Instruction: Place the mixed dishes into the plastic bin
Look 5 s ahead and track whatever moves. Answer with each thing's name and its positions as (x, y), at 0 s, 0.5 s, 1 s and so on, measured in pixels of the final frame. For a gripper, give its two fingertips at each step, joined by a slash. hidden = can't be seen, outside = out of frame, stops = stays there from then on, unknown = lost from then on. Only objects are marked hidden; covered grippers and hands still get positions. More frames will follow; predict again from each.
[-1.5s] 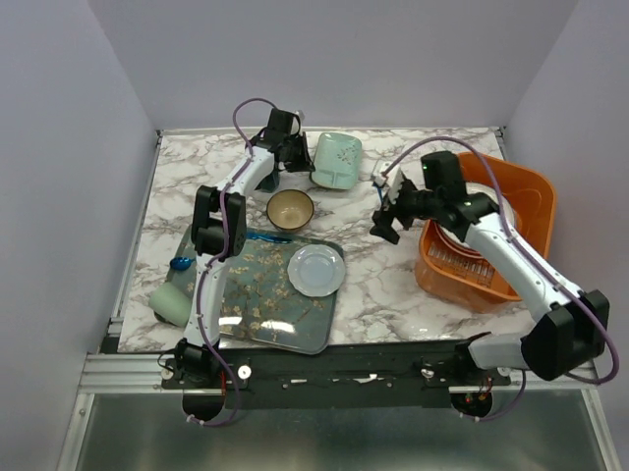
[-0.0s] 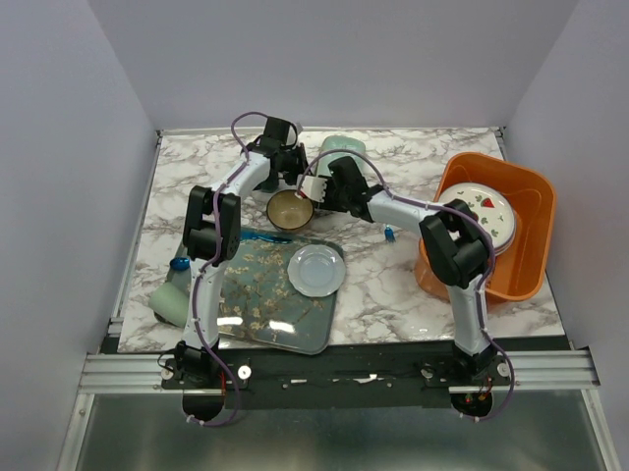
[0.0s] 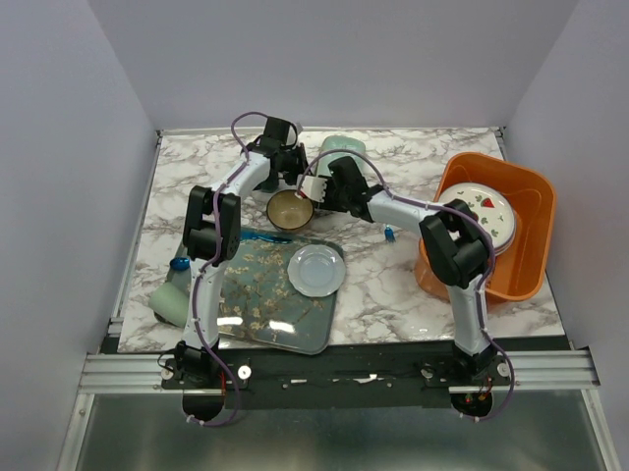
small green floral dish: (342, 158) (346, 153) (351, 147) (366, 151) (413, 181) (460, 206) (469, 222) (474, 222) (478, 218) stops
robot's left gripper: (316, 182)/(316, 182) (313, 176)/(313, 176) (296, 154)/(312, 147) (272, 141)/(294, 136) (235, 162)/(266, 163) (227, 183)/(260, 185) stops
robot's right gripper: (331, 202)/(333, 188) (328, 192)/(328, 192) (336, 189)/(336, 189) (352, 170)/(352, 170) (401, 198)/(401, 198) (449, 235)/(449, 235) (457, 249)/(457, 249) (459, 245)/(459, 245) (461, 239)/(461, 239) (464, 238)/(467, 233) (458, 249)/(465, 231)

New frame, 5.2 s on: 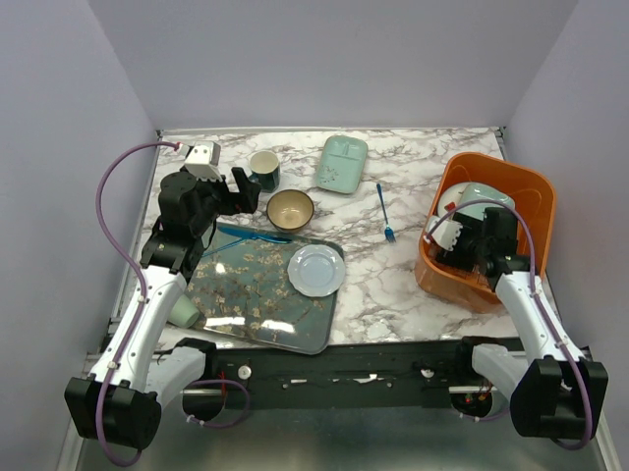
robot's left gripper: (227, 182)/(259, 184) (228, 182)/(261, 185) (242, 183)/(272, 186) (264, 185)/(289, 185) (305, 164)/(333, 167) (318, 157)/(345, 158) (316, 168)/(335, 169) (307, 173)/(322, 172) (318, 176)/(324, 175) (324, 170)/(324, 170) (324, 174)/(324, 174)
robot's right gripper: (455, 252)/(467, 226) (448, 252)/(464, 222) (443, 243)/(465, 214) (437, 231)/(466, 207) (424, 239)/(450, 217) (423, 240)/(448, 218) stops

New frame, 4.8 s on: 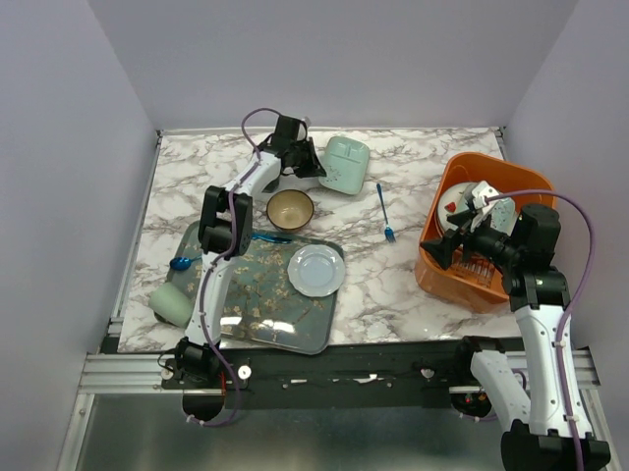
green divided rectangular plate: (344, 165) (344, 167) (345, 172) (346, 203) (354, 216) (354, 217) (355, 218) (377, 216) (418, 208) (454, 204) (468, 212)
robot's left gripper: (324, 173)/(324, 173) (321, 166)/(321, 166) (322, 189)/(322, 189) (326, 223)/(326, 223) (336, 235)/(336, 235) (337, 234)/(337, 234) (336, 234)/(336, 234) (320, 219)/(340, 202) (271, 207)/(297, 200) (263, 218)/(295, 225) (260, 224)/(292, 233)
robot's right gripper: (422, 242)/(446, 218) (418, 252)/(437, 222) (419, 265)/(426, 224) (394, 277)/(389, 235) (369, 262)/(366, 228) (366, 257)/(364, 235) (362, 243)/(362, 243) (378, 249)/(378, 249) (422, 232)/(422, 232) (461, 234)/(461, 234) (466, 241)/(466, 241)

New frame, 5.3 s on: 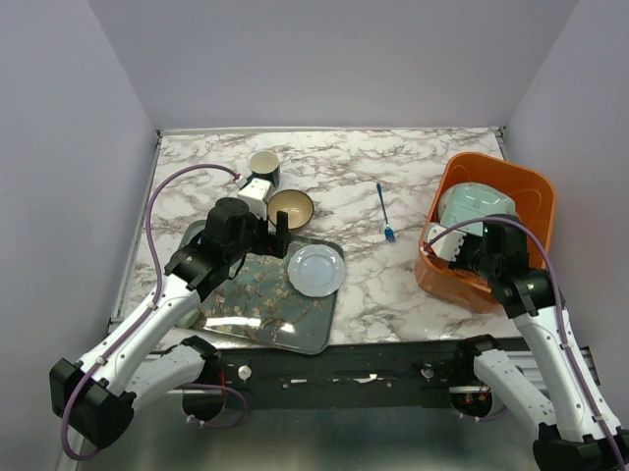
robot's left gripper: (259, 225)/(291, 235) (258, 226)/(289, 236) (257, 226)/(289, 236) (258, 227)/(289, 236) (259, 227)/(290, 237) (258, 227)/(289, 236) (258, 227)/(289, 236) (253, 225)/(283, 232) (252, 224)/(280, 219) (260, 220)/(281, 209) (266, 211)/(277, 206)
robot's right gripper: (470, 241)/(470, 241) (472, 237)/(472, 237) (476, 240)/(477, 239) (472, 244)/(476, 235) (470, 248)/(480, 227) (465, 253)/(479, 225) (458, 247)/(475, 217) (434, 247)/(454, 217) (414, 254)/(428, 227) stops

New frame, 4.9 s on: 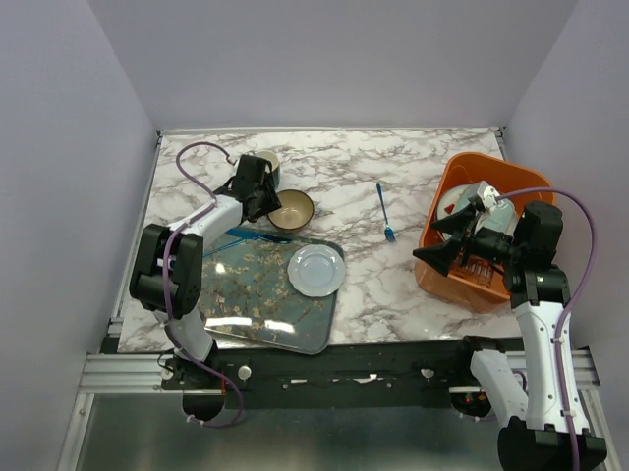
tan bowl with dark rim: (290, 210) (293, 211) (306, 214) (349, 226) (377, 233) (387, 232) (389, 231) (394, 233) (414, 222) (447, 204) (472, 201)
robot's left gripper: (265, 210)/(278, 204) (270, 213)/(270, 213) (284, 213)/(284, 213) (332, 228)/(332, 228) (350, 233)/(350, 233) (359, 238)/(359, 238) (360, 235)/(360, 235) (351, 235)/(376, 228) (330, 238)/(366, 237) (297, 221)/(329, 224) (283, 237)/(315, 239)
robot's right gripper: (415, 250)/(430, 225) (415, 250)/(430, 225) (415, 249)/(431, 225) (413, 250)/(428, 227) (411, 240)/(427, 219) (401, 229)/(419, 216) (403, 223)/(408, 219) (408, 223)/(408, 223) (431, 212)/(431, 212) (467, 192)/(467, 192) (488, 202)/(488, 202)

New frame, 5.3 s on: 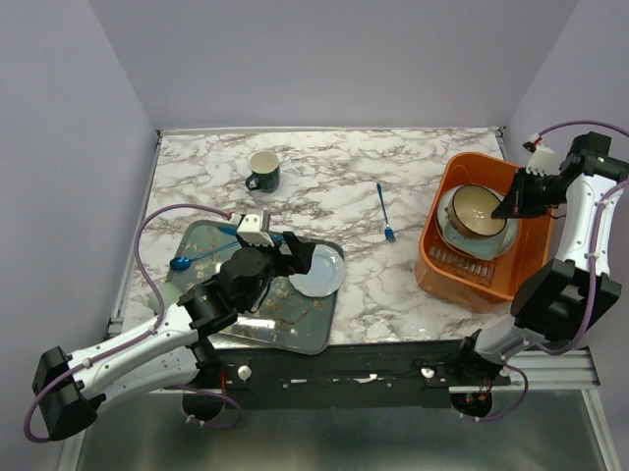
robot's left gripper: (281, 241)/(312, 242) (279, 243)/(310, 244) (277, 242)/(308, 243) (276, 241)/(306, 242) (275, 240)/(305, 241) (268, 230)/(299, 229) (241, 191)/(270, 183) (243, 159)/(262, 155) (246, 166)/(260, 164) (248, 171)/(256, 170) (253, 169)/(253, 169)
robot's right gripper: (495, 215)/(495, 215) (501, 220)/(501, 220) (501, 219)/(503, 220) (498, 221)/(502, 221) (492, 214)/(508, 217) (488, 195)/(510, 196) (459, 210)/(475, 198) (451, 221)/(461, 203) (450, 226)/(459, 205) (449, 228)/(459, 207) (448, 231)/(458, 209)

